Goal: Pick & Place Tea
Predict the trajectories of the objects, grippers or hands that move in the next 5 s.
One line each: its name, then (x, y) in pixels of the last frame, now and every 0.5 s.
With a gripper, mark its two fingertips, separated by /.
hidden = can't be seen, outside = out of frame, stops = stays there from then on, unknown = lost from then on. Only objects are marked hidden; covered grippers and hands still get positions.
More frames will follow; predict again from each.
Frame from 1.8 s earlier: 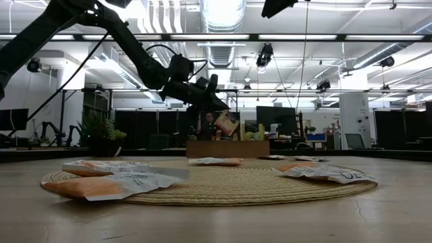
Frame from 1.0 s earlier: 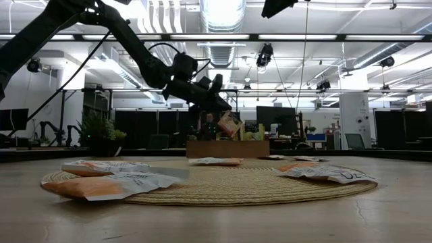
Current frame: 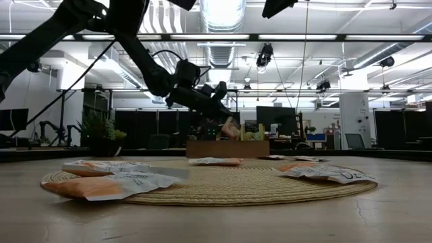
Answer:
orange tea packet: (231, 128) (230, 132) (228, 140) stops
robot's left gripper: (233, 114)/(233, 114) (231, 119)/(231, 119) (228, 123)/(230, 121) (230, 123)/(233, 120) (227, 118)/(228, 118) (226, 123)/(226, 123) (231, 104)/(231, 104) (231, 88)/(231, 88) stops
robot's right gripper: (263, 17)/(267, 18) (263, 18)/(267, 18) (264, 18)/(267, 18) (264, 18)/(267, 18) (264, 18)/(267, 18) (264, 18)/(267, 18) (280, 34)/(283, 34) (291, 59)/(299, 60) (310, 93)/(325, 94) (318, 125)/(340, 126) (325, 148)/(347, 148)

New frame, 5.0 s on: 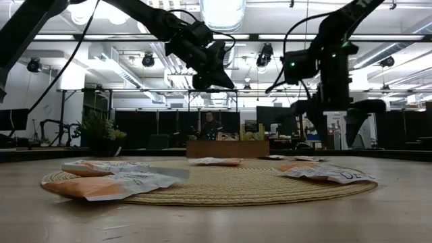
red tea packet: (310, 159) (310, 159) (310, 159) (307, 152) (298, 132) (288, 113) (274, 75) (263, 70) (253, 66) (246, 60) (243, 56)
robot's left gripper: (233, 86)/(233, 86) (232, 86)/(232, 86) (231, 87)/(231, 87) (231, 87)/(231, 87) (231, 87)/(231, 87) (230, 80)/(230, 80) (230, 59)/(230, 58) (228, 57)/(230, 47) (231, 50)/(232, 38) (231, 54)/(234, 42) (231, 57)/(235, 46)
robot's right gripper: (325, 148)/(347, 148) (313, 154)/(335, 153) (317, 163)/(338, 161) (317, 165)/(325, 164) (319, 160)/(319, 160) (301, 124)/(301, 124) (280, 80)/(280, 80) (270, 74)/(270, 74) (255, 73)/(255, 73) (248, 63)/(248, 63) (246, 60)/(246, 60)

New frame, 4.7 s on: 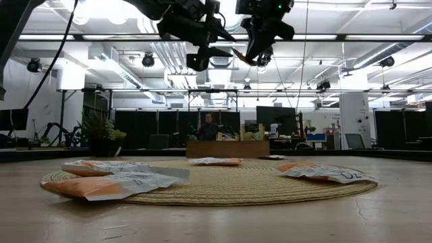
red tea packet: (244, 57) (243, 56) (243, 56) (243, 56) (243, 55) (241, 56) (239, 60) (237, 76) (234, 95) (230, 113) (228, 126)
robot's left gripper: (231, 55)/(235, 42) (232, 56)/(236, 45) (228, 56)/(232, 46) (231, 53)/(236, 43) (231, 56)/(236, 46) (234, 58)/(239, 49) (236, 54)/(236, 54) (231, 65)/(231, 65) (229, 91)/(229, 91) (225, 108)/(225, 108) (224, 121)/(224, 121)
robot's right gripper: (247, 61)/(247, 61) (246, 60)/(246, 60) (247, 60)/(247, 60) (247, 60)/(247, 60) (246, 60)/(246, 60) (246, 59)/(246, 59) (246, 57)/(245, 57) (241, 24)/(242, 24) (248, 23)/(250, 25) stops

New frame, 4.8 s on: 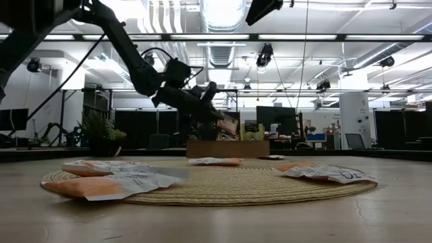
red tea packet: (227, 124) (229, 130) (229, 134) (228, 138) (228, 140) (228, 140) (228, 140) (228, 142) stops
robot's left gripper: (224, 118)/(224, 118) (226, 123)/(226, 123) (225, 125)/(226, 124) (225, 119)/(227, 115) (227, 112)/(227, 112) (227, 121)/(227, 121) (228, 129)/(228, 129) (227, 136)/(227, 136) stops

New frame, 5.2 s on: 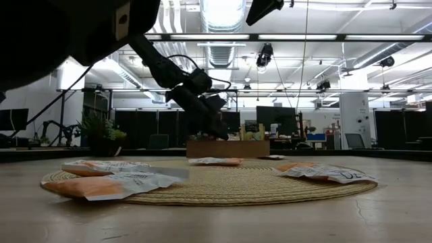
robot's left gripper: (228, 138)/(228, 138) (230, 145)/(230, 145) (232, 134)/(232, 134) (233, 111)/(233, 111) (221, 80)/(221, 80) (205, 75)/(205, 75) stops
robot's right gripper: (248, 24)/(249, 25) (248, 24)/(249, 25) (248, 24)/(249, 25) (256, 29)/(258, 31) (264, 56)/(266, 57) (265, 71)/(269, 74) (272, 92)/(282, 97) (274, 119)/(289, 120) (273, 149)/(286, 149) (278, 164)/(288, 164) (279, 161)/(280, 161)

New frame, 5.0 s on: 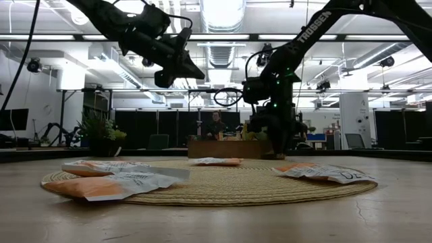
orange-brown tea packet: (273, 157) (261, 104) (251, 78) (242, 65) (234, 53) (229, 42) (226, 38) (226, 39) (227, 40) (224, 37) (232, 61)
robot's left gripper: (204, 76)/(204, 76) (210, 59)/(210, 59) (210, 54)/(212, 48) (214, 43)/(217, 31) (216, 45)/(220, 35) (216, 46)/(221, 35) (217, 42)/(221, 32) (220, 36)/(220, 36) (219, 36)/(219, 36) (217, 34)/(217, 34) (226, 57)/(226, 57)
robot's right gripper: (279, 161)/(280, 161) (266, 108)/(266, 109) (257, 82)/(257, 82) (244, 69)/(244, 69) (237, 58)/(237, 58) (231, 46)/(232, 46) (228, 42)/(229, 42) (228, 41)/(229, 42) (230, 34)/(236, 39) (247, 29)/(255, 33) (252, 27)/(261, 31)

